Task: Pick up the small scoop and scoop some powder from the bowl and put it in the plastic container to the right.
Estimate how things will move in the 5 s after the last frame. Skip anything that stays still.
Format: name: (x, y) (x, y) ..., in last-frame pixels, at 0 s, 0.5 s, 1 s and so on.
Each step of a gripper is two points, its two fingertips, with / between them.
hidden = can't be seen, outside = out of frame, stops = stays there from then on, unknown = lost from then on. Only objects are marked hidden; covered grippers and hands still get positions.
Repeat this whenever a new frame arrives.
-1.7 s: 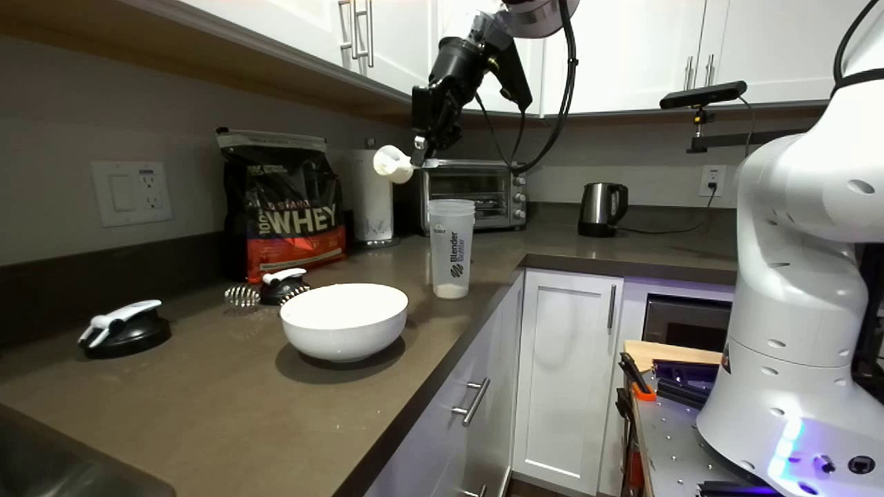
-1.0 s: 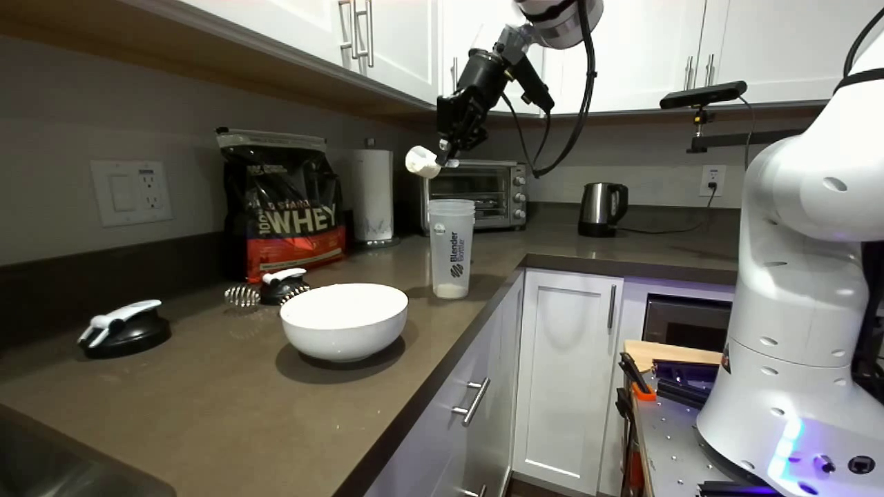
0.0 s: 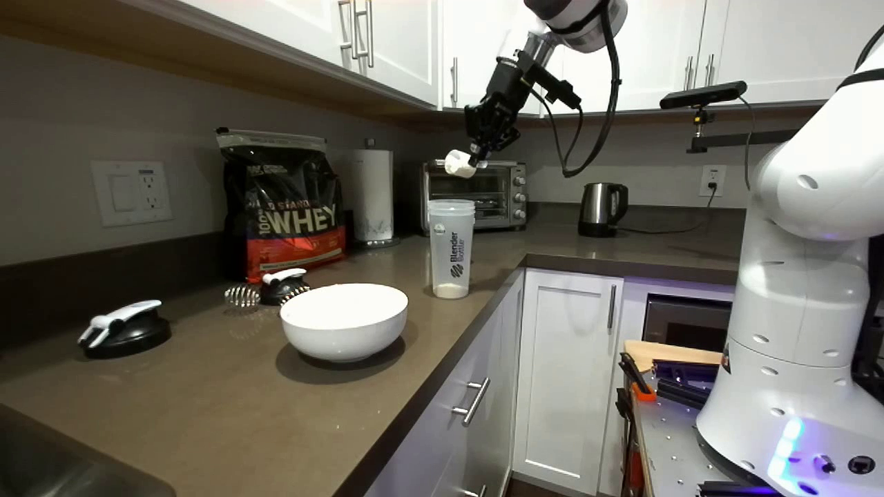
small translucent plastic scoop: (463, 164) (472, 166) (479, 167) (481, 167) (482, 167) (482, 170) (476, 175) stops

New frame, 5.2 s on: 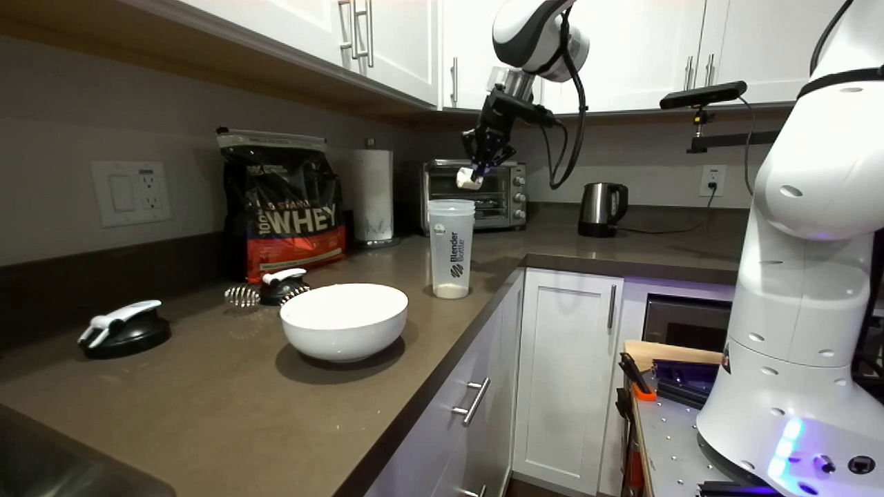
small translucent plastic scoop: (470, 178) (470, 186) (469, 191) (468, 194) (467, 196) (466, 197) stops
gripper: (476, 183)/(474, 182) (477, 192)/(475, 191) (476, 195)/(474, 195) (474, 200)/(472, 200) stops

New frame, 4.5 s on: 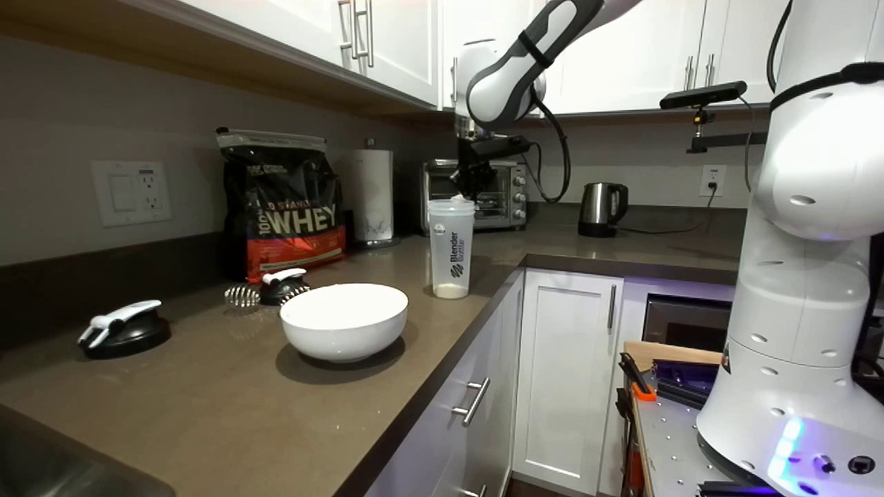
small translucent plastic scoop: (459, 203) (460, 198) (462, 194) (462, 193) (461, 196) (460, 198) (460, 191) (462, 184) (463, 188) stops
gripper: (472, 208)/(470, 208) (475, 205)/(473, 205) (476, 197)/(474, 197) (477, 200)/(475, 200) (476, 204)/(474, 204) (474, 204)/(472, 205) (474, 196)/(472, 197) (475, 186)/(474, 187) (478, 194)/(476, 194) (478, 199)/(477, 200) (478, 202)/(477, 203)

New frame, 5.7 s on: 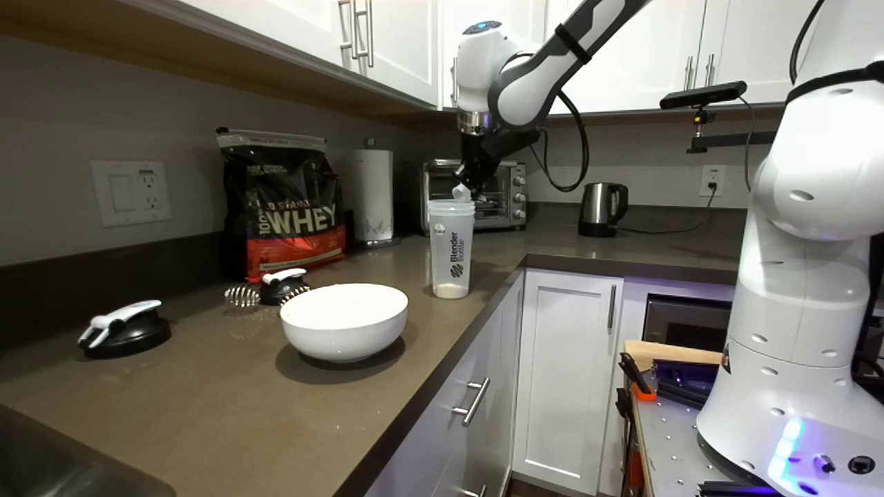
small translucent plastic scoop: (463, 192) (463, 182) (465, 172) (466, 159) (453, 156) (436, 165) (428, 175) (425, 183) (422, 185) (415, 195) (403, 220)
gripper: (477, 198)/(475, 199) (475, 189)/(473, 189) (474, 177)/(472, 177) (478, 161)/(475, 161) (465, 159)/(462, 158) (449, 167)/(447, 166) (444, 176)/(442, 175) (443, 186)/(442, 185) (443, 186)/(442, 185) (437, 194)/(435, 193) (427, 219)/(425, 218)

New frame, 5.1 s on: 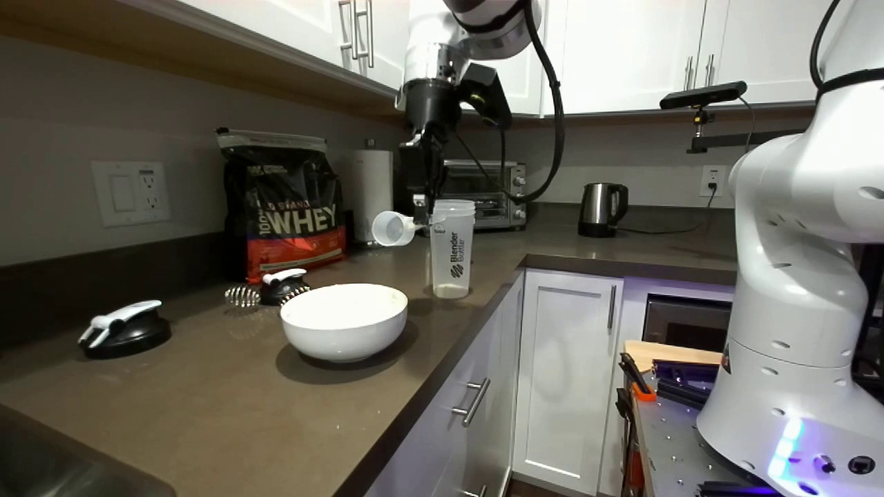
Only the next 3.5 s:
small translucent plastic scoop: (399, 228) (389, 260) (388, 286) (380, 296) (375, 299) stops
gripper: (424, 226)/(422, 225) (415, 256)/(413, 256) (413, 279)/(412, 279) (405, 290)/(404, 291) (397, 296)/(397, 297) (398, 287)/(395, 294) (389, 249)/(382, 259) (388, 214)/(379, 219)

